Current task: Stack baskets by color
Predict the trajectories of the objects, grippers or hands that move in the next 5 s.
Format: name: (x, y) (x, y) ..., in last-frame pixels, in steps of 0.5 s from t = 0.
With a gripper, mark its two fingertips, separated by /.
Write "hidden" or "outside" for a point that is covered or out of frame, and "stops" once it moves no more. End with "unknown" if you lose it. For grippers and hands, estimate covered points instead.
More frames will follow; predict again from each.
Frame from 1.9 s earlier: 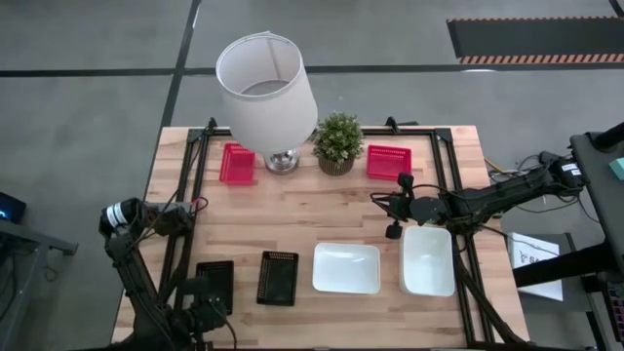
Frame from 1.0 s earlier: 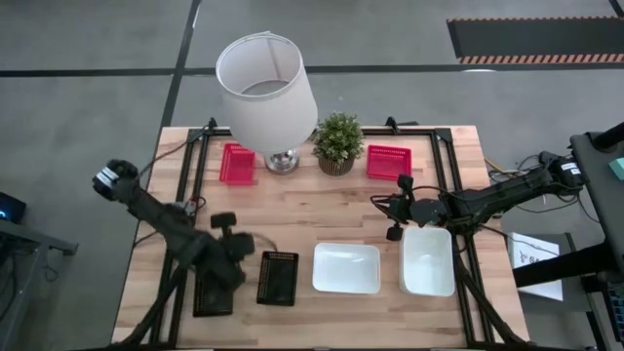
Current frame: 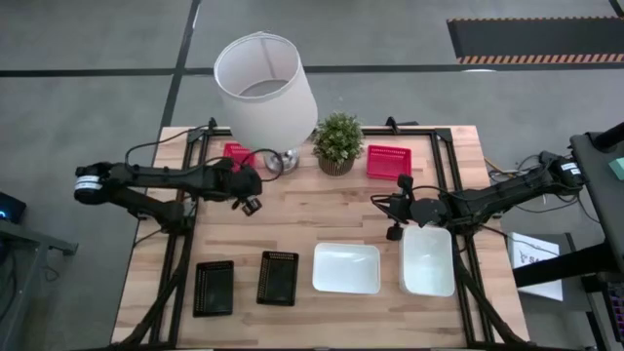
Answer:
pink plastic basket: (238, 164) (238, 164) (238, 164) (237, 164) (236, 165) (241, 171) (255, 191) (272, 210) (285, 223) (299, 236) (300, 237)
robot's left gripper: (248, 183)/(249, 185) (242, 181)/(242, 189) (238, 178)/(238, 186) (239, 177)/(240, 185) (240, 181)/(240, 182) (241, 185)/(241, 185) (247, 208)/(247, 208) (269, 242)/(269, 242) (284, 253)/(284, 253) stops
robot's right gripper: (373, 201)/(373, 201) (373, 201)/(373, 201) (373, 201)/(373, 201) (373, 201)/(373, 201) (373, 201)/(373, 201) (373, 204)/(373, 204) (371, 207)/(371, 207) (354, 221)/(354, 214) (326, 249)/(322, 237) (312, 250)/(307, 240) (313, 251)/(312, 251)

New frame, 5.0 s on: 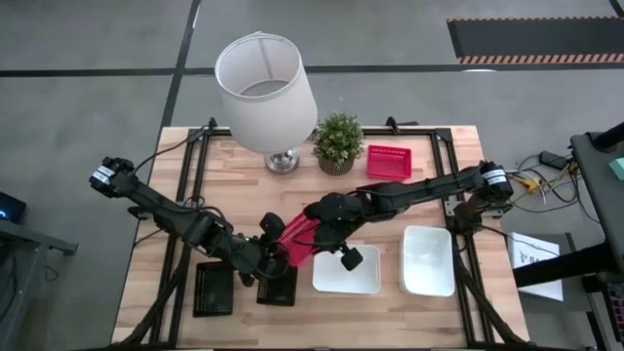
pink plastic basket: (300, 237) (301, 237) (326, 216) (351, 195) (376, 175) (386, 162) stops
robot's left gripper: (288, 253)/(288, 254) (290, 240)/(285, 249) (286, 240)/(283, 249) (291, 246)/(288, 256) (292, 245)/(289, 255) (284, 227)/(284, 238) stops
robot's right gripper: (313, 251)/(312, 251) (314, 250)/(314, 250) (330, 243)/(330, 243) (350, 219)/(350, 219) (373, 191)/(373, 191) (382, 175)/(382, 175) (384, 168)/(384, 168) (386, 163)/(386, 163) (384, 166)/(384, 166) (384, 167)/(385, 163) (379, 173)/(379, 173)

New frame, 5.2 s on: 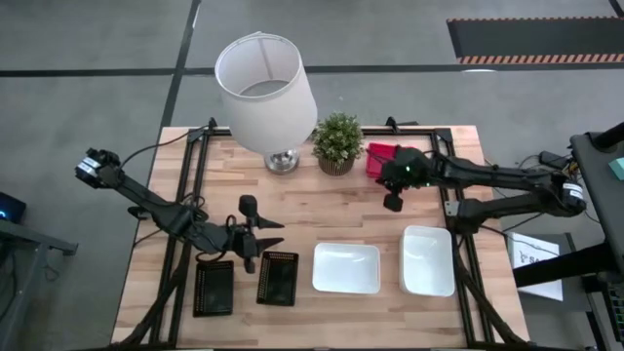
robot's right gripper: (376, 179)/(376, 179) (366, 202)/(366, 202) (356, 219)/(356, 219) (348, 232)/(348, 226) (348, 249)/(348, 240) (344, 248)/(345, 240) (344, 246)/(344, 237) (342, 249)/(343, 237) (341, 249)/(342, 238) (341, 244)/(341, 244) (339, 244)/(339, 244)

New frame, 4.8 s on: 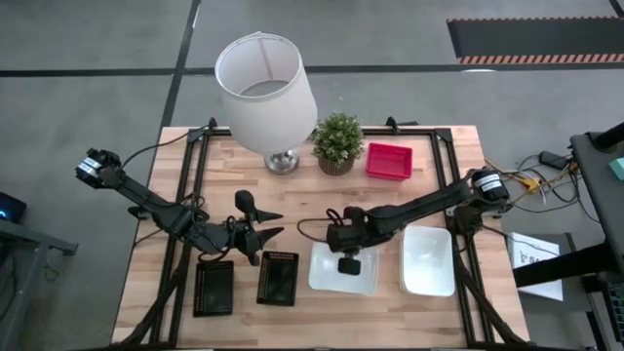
white plastic basket: (343, 268) (345, 260) (390, 261) (411, 261) (417, 260) (423, 259) stops
robot's left gripper: (282, 216)/(283, 227) (282, 216)/(283, 227) (282, 217)/(283, 227) (282, 216)/(283, 227) (282, 216)/(283, 227) (285, 223)/(285, 233) (291, 228)/(291, 238) (291, 228)/(291, 238) (292, 227)/(292, 238) (294, 230)/(295, 241) (299, 231)/(301, 243)
robot's right gripper: (340, 244)/(340, 244) (350, 240)/(350, 240) (406, 246)/(406, 246) (434, 240)/(434, 240) (434, 239)/(434, 239) (437, 243)/(437, 243) (441, 241)/(441, 241) (441, 249)/(447, 245) (438, 253)/(445, 249) (431, 281)/(432, 272) (448, 297)/(447, 287)

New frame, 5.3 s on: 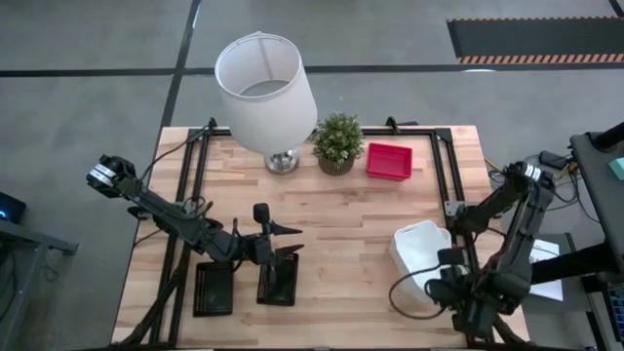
white plastic basket: (425, 259) (433, 255) (443, 244) (435, 253) (433, 253) (430, 255) (429, 258) (429, 259) (427, 258) (423, 253) (424, 253)
robot's right gripper: (443, 298)/(441, 288) (440, 293)/(440, 293) (437, 280)/(437, 280) (431, 290)/(431, 290) (429, 291)/(429, 291) (424, 291)/(424, 285) (423, 282)/(423, 278) (417, 248)/(417, 248) (408, 234)/(408, 234) (398, 230)/(398, 230) (378, 227)/(378, 227)

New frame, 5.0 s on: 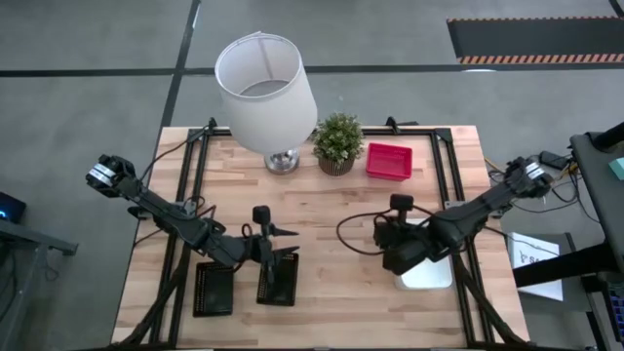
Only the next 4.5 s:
robot's left gripper: (298, 234)/(299, 245) (294, 241)/(295, 251) (292, 258)/(293, 268) (260, 266)/(266, 273) (258, 265)/(265, 271) (260, 266)/(267, 272) (261, 264)/(268, 270) (259, 264)/(266, 269) (260, 265)/(267, 270) (265, 269)/(267, 271)
robot's right gripper: (378, 227)/(378, 227) (361, 225)/(361, 225) (361, 228)/(361, 228) (362, 228)/(362, 228) (368, 224)/(368, 224) stops

